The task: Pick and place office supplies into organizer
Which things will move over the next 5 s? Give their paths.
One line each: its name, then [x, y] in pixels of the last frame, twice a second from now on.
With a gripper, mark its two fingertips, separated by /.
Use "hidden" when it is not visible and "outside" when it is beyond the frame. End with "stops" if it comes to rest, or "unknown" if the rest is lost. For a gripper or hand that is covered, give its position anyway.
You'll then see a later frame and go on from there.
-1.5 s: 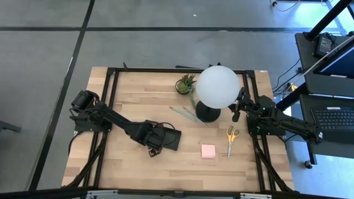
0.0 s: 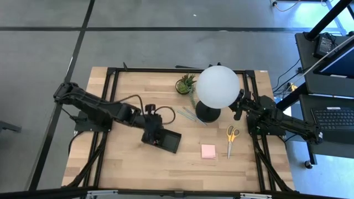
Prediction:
robot's left gripper: [161, 124]/[161, 127] [164, 115]/[164, 118] [164, 106]/[164, 109] [164, 105]/[164, 108] [163, 106]/[163, 109] [163, 106]/[163, 109] [164, 107]/[163, 110] [164, 111]/[163, 114] [164, 113]/[163, 116] [164, 112]/[164, 115] [171, 124]/[170, 127]
robot's right gripper: [223, 100]/[224, 97] [223, 103]/[223, 99] [224, 101]/[225, 96] [222, 102]/[224, 99] [227, 106]/[230, 104] [225, 120]/[227, 118] [213, 139]/[215, 137] [207, 160]/[209, 155] [206, 166]/[207, 161] [208, 162]/[210, 157] [207, 161]/[208, 156]

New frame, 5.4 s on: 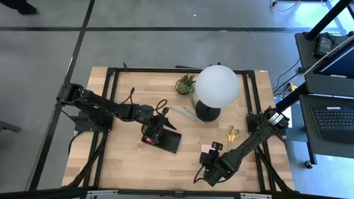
pink sticky note pad: [208, 151] [207, 152] [206, 153] [205, 154] [204, 155] [203, 156] [202, 156] [202, 156] [202, 156] [200, 155] [198, 154]
robot's left gripper: [176, 130]/[175, 133] [179, 131]/[178, 135] [190, 143]/[189, 146] [196, 148]/[196, 151] [197, 148]/[197, 151] [196, 147]/[196, 150] [195, 150]/[195, 152] [196, 148]/[195, 154] [196, 147]/[196, 153] [195, 148]/[194, 154] [193, 152]/[192, 157]
robot's right gripper: [206, 162]/[208, 157] [205, 163]/[207, 158] [205, 164]/[206, 159] [204, 165]/[205, 160] [203, 166]/[204, 161] [202, 167]/[202, 162] [201, 166]/[201, 161] [201, 166]/[201, 161] [200, 166]/[200, 161] [198, 165]/[198, 160] [197, 162]/[198, 157]

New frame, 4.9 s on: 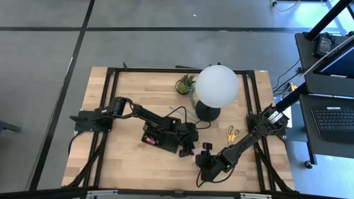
pink sticky note pad: [199, 154] [197, 154] [197, 154] [197, 154] [192, 151] [185, 146] [177, 141] [170, 142] stops
robot's left gripper: [193, 152]/[192, 157] [193, 156]/[192, 161] [195, 154]/[194, 157] [197, 151]/[197, 153] [196, 152]/[196, 152] [195, 152]/[195, 153] [174, 141]/[174, 141] [170, 140]/[170, 140] [169, 141]/[168, 142] [171, 141]/[171, 141] [171, 139]/[171, 140]
robot's right gripper: [197, 163]/[198, 157] [197, 162]/[197, 157] [197, 163]/[197, 157] [196, 163]/[197, 157] [196, 165]/[196, 159] [198, 172]/[199, 162] [207, 161]/[209, 152] [206, 161]/[208, 151] [204, 158]/[207, 149] stops

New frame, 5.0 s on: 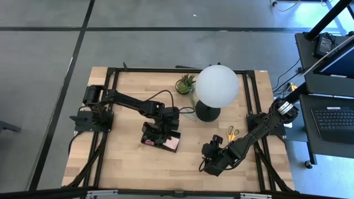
robot's left gripper: [171, 139]/[171, 140] [172, 135]/[171, 139] [174, 129]/[172, 133] [172, 114]/[171, 119] [162, 108]/[162, 113] stops
robot's right gripper: [203, 158]/[206, 149] [203, 158]/[205, 149] [203, 158]/[205, 149] [198, 149]/[202, 140] [193, 134]/[198, 126] [191, 124]/[197, 118] [191, 123]/[197, 118] [190, 124]/[197, 118] [187, 125]/[193, 120] stops

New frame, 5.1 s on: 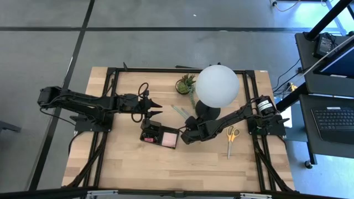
black desk organizer: [160, 135] [160, 135] [160, 135] [160, 135] [160, 135] [160, 135] [160, 135] [166, 137] stops
pink sticky note pad: [169, 139] [169, 139] [169, 139] [169, 139] [169, 139] [169, 139] [169, 139] [175, 143] stops
pink eraser: [149, 139] [149, 139] [149, 139] [149, 139] [149, 139] [149, 139] [149, 139] [156, 140] stops
robot's left gripper: [162, 107]/[163, 111] [162, 107]/[163, 111] [162, 108]/[162, 112] [162, 108]/[162, 112] [162, 108]/[162, 112] [162, 108]/[162, 112] [157, 107]/[157, 110] [161, 106]/[161, 110] [161, 99]/[161, 103] [161, 102]/[161, 103] [162, 97]/[161, 101]
robot's right gripper: [187, 128]/[193, 122] [187, 130]/[193, 124] [186, 129]/[192, 124] [185, 128]/[190, 123] [187, 127]/[189, 124] [189, 128]/[189, 128] stops

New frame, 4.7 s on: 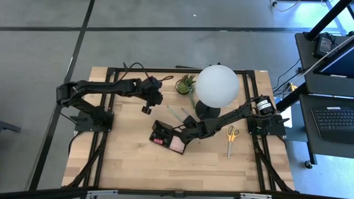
mint green pen: [178, 116] [178, 116] [178, 116] [177, 116] [177, 116] [177, 116] [176, 113] [172, 109] [167, 113] [163, 118] [159, 123]
robot's left gripper: [162, 101]/[161, 102] [162, 101]/[160, 105] [166, 103]/[164, 107] [168, 108]/[166, 110] [167, 109]/[167, 109] [167, 108]/[167, 108] [167, 106]/[167, 106] [161, 98]/[161, 98] [157, 102]/[157, 102] [151, 111]/[151, 111] [147, 113]/[147, 113]
robot's right gripper: [189, 130]/[189, 130] [188, 130]/[188, 130] [188, 130]/[188, 130] [187, 130]/[187, 130] [187, 130]/[187, 130] [185, 130]/[186, 129] [185, 132]/[189, 127] [195, 136]/[200, 131] [201, 139]/[206, 134] [200, 139]/[205, 135] [197, 141]/[202, 137]

